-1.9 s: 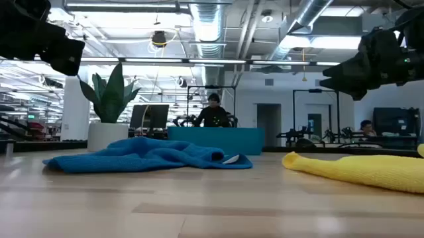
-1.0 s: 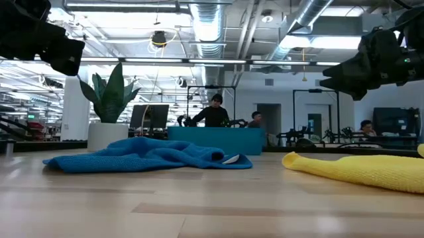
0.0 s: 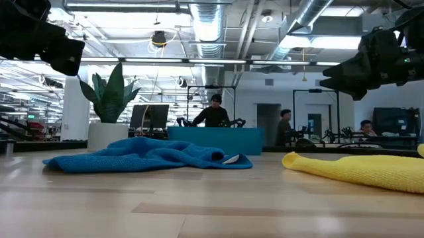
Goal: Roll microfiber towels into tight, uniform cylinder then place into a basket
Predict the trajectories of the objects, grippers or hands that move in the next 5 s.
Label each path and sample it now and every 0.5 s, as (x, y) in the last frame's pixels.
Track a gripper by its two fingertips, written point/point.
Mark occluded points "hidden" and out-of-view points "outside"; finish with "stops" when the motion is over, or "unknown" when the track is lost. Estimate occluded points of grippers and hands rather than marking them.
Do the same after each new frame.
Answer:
robot's left gripper: (81, 44)/(63, 33) (81, 44)/(63, 33) (81, 44)/(63, 33) (81, 43)/(63, 32) (82, 40)/(63, 31) (89, 41)/(73, 33) (103, 55)/(99, 47) (107, 43)/(108, 36) (113, 65)/(114, 58) (111, 107)/(114, 101) (105, 117)/(109, 111)

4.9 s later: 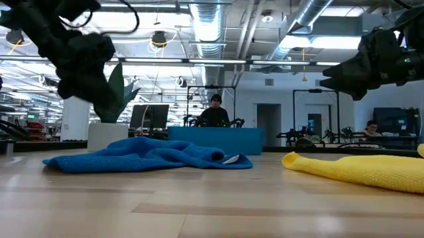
blue microfiber towel: (148, 156) (148, 156) (148, 156) (148, 156) (148, 155) (146, 149) (144, 142) (142, 136) (139, 134) (137, 132) (134, 131)
robot's left gripper: (110, 107)/(114, 101) (102, 140)/(106, 138) (97, 151)/(101, 152) (102, 154)/(103, 155) (119, 141)/(119, 141) (129, 126)/(129, 126) (133, 120)/(133, 120) (155, 82)/(155, 82) (143, 77)/(143, 77) (137, 74)/(137, 74) (138, 73)/(138, 73)
robot's right gripper: (323, 73)/(320, 83) (323, 73)/(320, 83) (323, 73)/(320, 83) (323, 73)/(320, 83) (323, 73)/(320, 83) (321, 58)/(319, 72) (335, 9)/(329, 28) (312, 9)/(305, 28) (263, 30)/(259, 43) (207, 57)/(207, 66) (164, 76)/(167, 82)

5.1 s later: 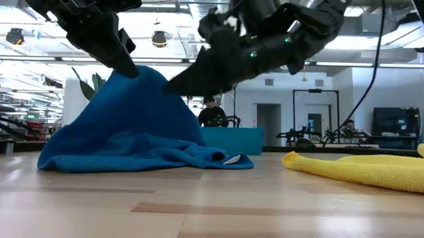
blue microfiber towel: (134, 131) (136, 131) (134, 126) (144, 114) (151, 106) (157, 101) (154, 101) (153, 101) (153, 101) (151, 100) (147, 97)
robot's left gripper: (138, 73)/(138, 73) (143, 74)/(143, 74) (142, 59)/(142, 59) (150, 30)/(150, 30) (156, 6)/(156, 6) outside outside outside outside (152, 3)/(152, 3) (128, 17)/(128, 17)
robot's right gripper: (162, 88)/(166, 93) (175, 122)/(176, 123) (183, 133)/(184, 133) (199, 108)/(199, 110) (206, 105)/(201, 108) (200, 106)/(199, 106) (174, 109)/(178, 111) (161, 131)/(168, 131) (154, 131)/(159, 131) (163, 138)/(163, 138) (209, 93)/(209, 93)

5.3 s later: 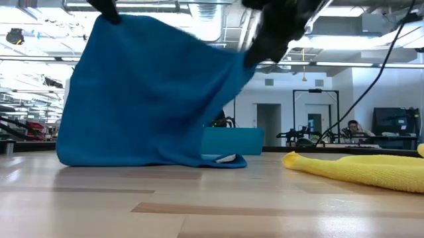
blue microfiber towel: (144, 96) (162, 81) (164, 66) (165, 68) (165, 69) (176, 111) (175, 124) (172, 131) (168, 138) (161, 139) (159, 142)
robot's left gripper: (119, 22)/(119, 22) outside outside outside outside (111, 54)/(111, 54) (125, 75)/(125, 75) (121, 102)/(121, 102) (116, 108)/(116, 108) (105, 115)/(105, 115) (91, 123)/(91, 123)
robot's right gripper: (246, 61)/(246, 62) outside outside outside outside (269, 75)/(268, 75) (258, 105)/(258, 105) (247, 105)/(247, 104) (239, 113)/(239, 112) (241, 134)/(241, 134) (234, 127)/(234, 126)

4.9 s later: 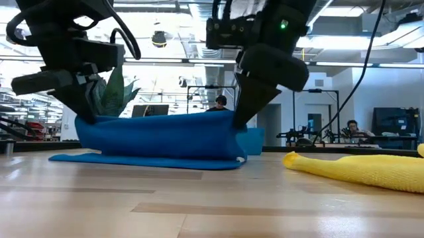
blue microfiber towel: (158, 142) (163, 139) (169, 133) (167, 138) (160, 141) (153, 146) (152, 156) (150, 157) stops
robot's left gripper: (93, 122)/(93, 122) (113, 106)/(113, 107) (124, 92)/(124, 92) (114, 111)/(114, 111) (96, 121)/(96, 121) (87, 126)/(86, 127) (73, 132)/(64, 136) (100, 114)/(94, 119) (115, 129)/(112, 133) (115, 137)/(111, 140) (111, 148)/(106, 152)
robot's right gripper: (236, 127)/(236, 127) (241, 115)/(241, 115) (245, 106)/(245, 105) (240, 111)/(240, 110) (240, 133)/(240, 132) (235, 138)/(235, 136) (232, 137)/(232, 130) (242, 120)/(241, 114) (263, 120)/(262, 115) stops

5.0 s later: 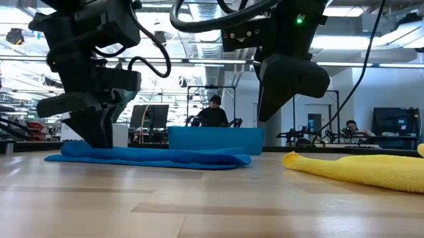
blue microfiber towel: (148, 157) (138, 156) (130, 156) (130, 157) (130, 157) (130, 157) (131, 157) (131, 157) (131, 157) (127, 159) (123, 161)
robot's left gripper: (111, 148)/(106, 152) (87, 152)/(79, 156) (72, 145)/(60, 147) (95, 114)/(86, 118) (104, 140)/(98, 143) (99, 148)/(92, 154) (107, 145)/(102, 151) (129, 133)/(125, 139) (163, 126)/(160, 129) (146, 164)/(136, 168) (111, 119)/(100, 122)
robot's right gripper: (262, 121)/(261, 115) (261, 121)/(260, 115) (244, 123)/(245, 118) (229, 120)/(232, 116) (234, 121)/(236, 117) (232, 121)/(234, 116) (231, 120)/(233, 116) (250, 122)/(252, 118) (274, 117)/(274, 111) (272, 116)/(273, 110) (260, 117)/(261, 111)

